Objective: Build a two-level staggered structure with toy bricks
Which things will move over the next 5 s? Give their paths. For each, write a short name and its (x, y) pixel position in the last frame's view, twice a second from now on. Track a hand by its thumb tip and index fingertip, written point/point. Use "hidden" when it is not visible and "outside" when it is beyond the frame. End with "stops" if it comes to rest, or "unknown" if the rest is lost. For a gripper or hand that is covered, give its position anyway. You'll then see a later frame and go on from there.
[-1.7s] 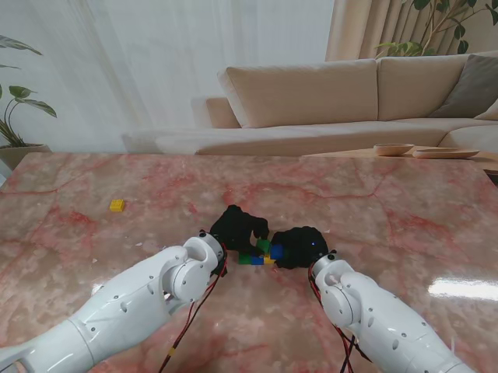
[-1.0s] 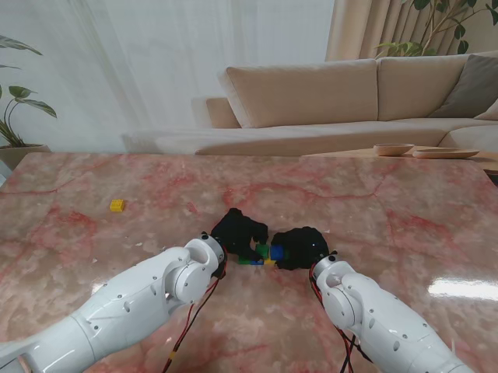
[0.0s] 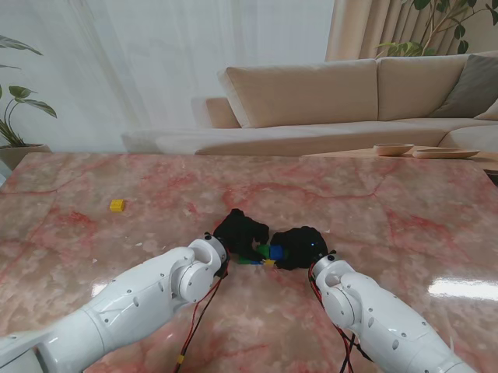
left robot hand: (263, 260)/(265, 242) (263, 261)/(266, 242) (264, 258)/(267, 238) (266, 248)/(264, 232) (264, 250)/(263, 245) (262, 253)/(263, 251) (261, 255)/(264, 252) (256, 250)/(259, 238) (226, 230)/(228, 211) (184, 226)/(188, 202) (142, 223)/(148, 194)

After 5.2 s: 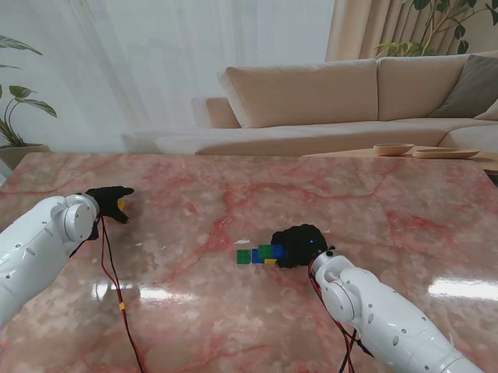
yellow toy brick: (117, 205) (116, 208) (116, 211) (112, 215) (111, 217) (110, 218) (110, 219) (110, 219) (110, 221) (121, 227) (157, 222)
left robot hand: (127, 221)/(133, 190) (122, 223)/(129, 197) (117, 225)/(125, 204) (110, 227)/(119, 208) (107, 228)/(116, 210) (106, 228)/(116, 211) (106, 227)/(116, 212) (106, 227)/(116, 212) (109, 231)/(115, 215) (123, 236)/(124, 220) (159, 230)/(161, 214)

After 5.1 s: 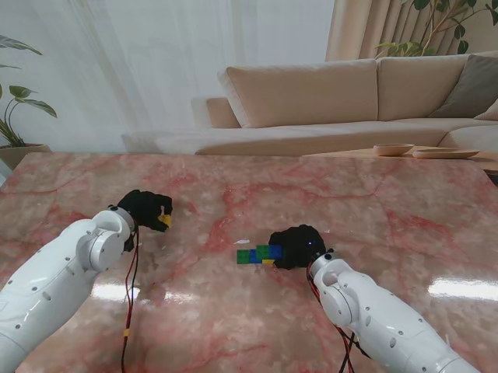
yellow toy brick: (164, 221) (208, 226) (237, 232) (247, 244) (249, 249) stops
left robot hand: (167, 229)/(169, 213) (210, 235)/(213, 218) (240, 241)/(242, 224) (247, 252)/(251, 235) (250, 257)/(253, 241) (251, 258)/(255, 242) stops

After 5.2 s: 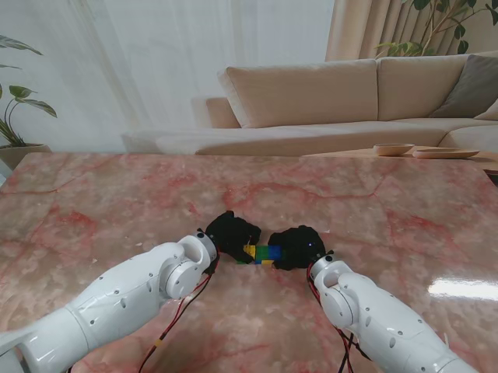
left robot hand: (252, 260)/(254, 243) (252, 259)/(254, 243) (252, 260)/(254, 244) (251, 261)/(254, 244) (253, 257)/(255, 237) (253, 249)/(251, 232) (245, 250)/(243, 244) (246, 254)/(246, 249) (247, 255)/(249, 249) (248, 254)/(249, 249) (248, 252)/(251, 236)

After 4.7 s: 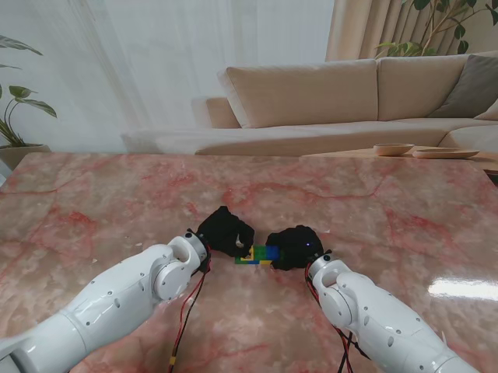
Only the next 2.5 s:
left robot hand: (247, 254)/(248, 249) (248, 250)/(254, 226) (237, 249)/(237, 220) (226, 244)/(223, 212) (216, 249)/(212, 212) (209, 253)/(207, 218)
right robot hand: (272, 263)/(267, 243) (272, 263)/(268, 243) (270, 266)/(267, 239) (272, 260)/(273, 228) (278, 252)/(283, 215) (286, 245)/(288, 208)

